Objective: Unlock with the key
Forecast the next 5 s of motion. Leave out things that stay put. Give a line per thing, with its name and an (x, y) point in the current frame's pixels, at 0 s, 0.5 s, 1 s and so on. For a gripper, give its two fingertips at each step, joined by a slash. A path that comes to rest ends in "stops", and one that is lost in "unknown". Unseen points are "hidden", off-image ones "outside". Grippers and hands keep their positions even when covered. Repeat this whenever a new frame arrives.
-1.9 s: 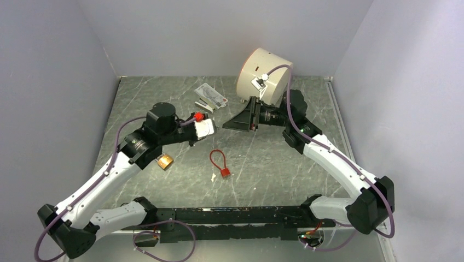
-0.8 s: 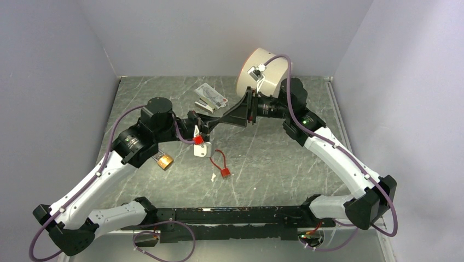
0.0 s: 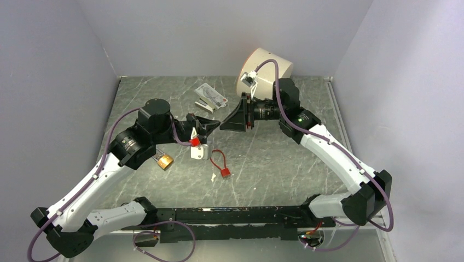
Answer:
small keys on a ring: (220, 126) (221, 128) (221, 131) (223, 129) (229, 124) (234, 120) (236, 115) (238, 115) stops
robot's left gripper: (220, 123)/(220, 123) (220, 125)/(220, 125) (220, 123)/(219, 129) (214, 119)/(217, 133) (214, 106)/(221, 107) (239, 107)/(240, 107) (237, 108)/(238, 108) (238, 109)/(238, 109) (243, 113)/(243, 113) (243, 111)/(243, 112) (240, 109)/(240, 110)
robot's right gripper: (220, 127)/(222, 123) (220, 125)/(221, 123) (221, 124)/(221, 124) (223, 126)/(223, 126) (232, 117)/(232, 117) (235, 112)/(235, 112) (239, 110)/(239, 110) (238, 115)/(238, 113) (242, 118)/(241, 115) stops

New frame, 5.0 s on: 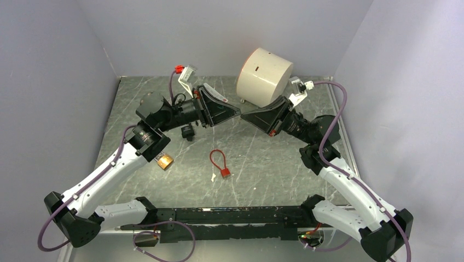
red cable padlock: (220, 164) (220, 164) (220, 164) (220, 164) (220, 164) (220, 164) (220, 164) (220, 164) (222, 164) (222, 153) (223, 135)
small keys on a ring: (240, 117) (239, 119) (237, 121) (237, 120) (237, 121) (240, 132) (249, 144) (258, 151) (261, 154) (256, 152) (249, 147)
robot's left gripper: (240, 109)/(240, 110) (240, 110)/(240, 110) (240, 110)/(240, 110) (240, 110)/(240, 110) (240, 109)/(240, 109) (223, 107)/(233, 112) (200, 138)/(218, 136) (213, 169)/(231, 164) (219, 172)/(231, 169) (225, 169)/(229, 168) (223, 145)/(228, 142)
robot's right gripper: (242, 114)/(242, 114) (240, 117)/(240, 117) (239, 117)/(239, 114) (238, 117)/(238, 113) (238, 115)/(238, 115) (241, 121)/(241, 121) (248, 137)/(249, 137) (261, 147)/(261, 147) (264, 151)/(264, 151) (257, 149)/(257, 149) (251, 145)/(251, 145)

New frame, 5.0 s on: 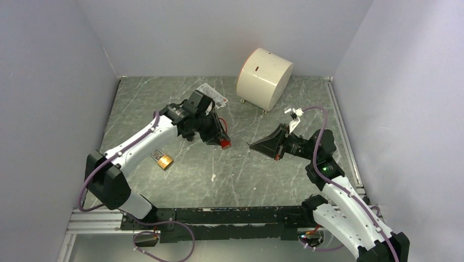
red cable padlock: (223, 134) (229, 136) (227, 137) (226, 135) (225, 134) (225, 132) (225, 129) (223, 128) (220, 127) (218, 126) (216, 125)
small keys on a ring: (249, 147) (246, 146) (241, 150) (239, 150) (237, 149) (235, 148) (233, 147) (232, 145) (230, 143) (228, 141) (226, 139)
robot's left gripper: (224, 143)/(229, 140) (230, 145)/(235, 142) (230, 145)/(234, 141) (229, 141)/(232, 137) (228, 141)/(232, 136) (228, 141)/(232, 136) (228, 139)/(232, 135) (227, 135)/(231, 131) (225, 135)/(229, 131) (223, 134)/(226, 129) (221, 133)/(225, 128)
robot's right gripper: (251, 145)/(251, 145) (249, 143)/(249, 143) (243, 146)/(243, 146) (238, 147)/(238, 147) (238, 146)/(238, 146) (236, 145)/(236, 145) (235, 144)/(235, 144) (234, 142)/(234, 141) (232, 141)/(232, 141) (230, 139)/(230, 139) (227, 136)/(227, 136)

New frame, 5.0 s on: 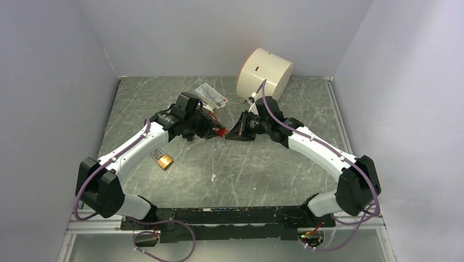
red cable padlock: (215, 124) (213, 122) (215, 124) (218, 119) (219, 117) (220, 117) (218, 116) (216, 117) (217, 114) (222, 103) (225, 99)
small keys on a ring: (225, 139) (223, 135) (225, 135) (229, 133) (230, 134) (230, 135) (229, 134) (226, 133) (228, 129) (233, 121) (235, 118)
robot's left gripper: (221, 133)/(224, 128) (219, 130)/(222, 126) (220, 131)/(223, 126) (224, 125)/(228, 122) (224, 126)/(227, 122) (224, 126)/(228, 123) (223, 125)/(227, 122) (221, 124)/(225, 120) (222, 125)/(225, 121) (229, 111)/(231, 108) (231, 108)/(233, 105)
robot's right gripper: (227, 136)/(227, 137) (222, 133)/(222, 133) (224, 134)/(224, 134) (231, 128)/(236, 126) (231, 132)/(234, 131) (230, 131)/(231, 131) (229, 132)/(229, 132) (226, 128)/(226, 128) (228, 129)/(228, 129) (232, 119)/(232, 119) (238, 115)/(235, 123)

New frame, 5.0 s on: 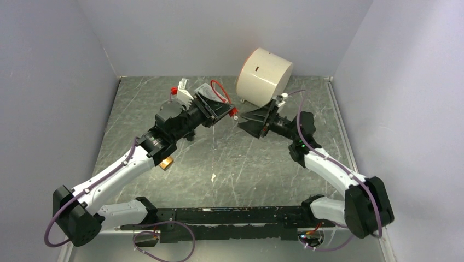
red cable padlock: (225, 99) (228, 100) (232, 105) (237, 110) (239, 113) (241, 114) (242, 117) (242, 119) (238, 119) (237, 124) (236, 134)
small keys on a ring: (236, 118) (231, 124) (236, 129) (241, 134) (243, 138) (244, 140) (246, 141) (246, 142) (241, 144) (224, 144) hidden
robot's left gripper: (231, 108)/(233, 105) (229, 110)/(233, 112) (238, 117)/(240, 122) (239, 118)/(243, 128) (242, 121)/(245, 131) (247, 134)/(247, 137) (247, 132)/(247, 140) (247, 134)/(247, 135) (242, 140)/(243, 141) (223, 139)/(225, 140) (218, 152)/(220, 153)
robot's right gripper: (241, 114)/(238, 123) (245, 104)/(249, 99) (233, 115)/(234, 107) (236, 111)/(236, 111) (237, 115)/(237, 114) (240, 116)/(240, 115) (240, 120)/(240, 119) (242, 119)/(242, 118) (231, 114)/(231, 114) (259, 113)/(271, 108) (279, 111)/(298, 107)

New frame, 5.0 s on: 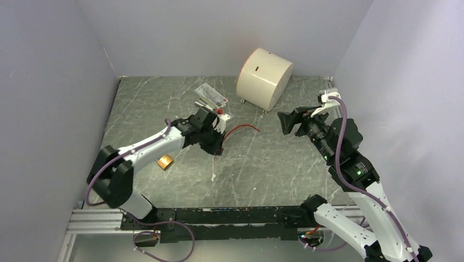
red cable padlock: (236, 135) (247, 129) stops
brass padlock: (162, 159) hidden hidden hidden (162, 159) (162, 159) (163, 159) (166, 160) (194, 171) (193, 160) (175, 174)
robot's left gripper: (219, 152)/(220, 153) (235, 141)/(237, 142) (225, 132)/(234, 135) (183, 135)/(197, 134) (157, 168)/(167, 162) (157, 168)/(170, 158) (158, 166)/(170, 158) (160, 164)/(171, 158) (189, 174)/(201, 171) (189, 161)/(201, 157) (170, 177)/(181, 172)
robot's right gripper: (279, 111)/(298, 107) (277, 116)/(295, 113) (276, 118)/(293, 116) (268, 121)/(286, 119) (256, 130)/(270, 128) (252, 133)/(266, 131) (250, 136)/(264, 132) (250, 137)/(263, 134) (249, 137)/(262, 134) (246, 141)/(259, 139) (226, 154)/(237, 154)

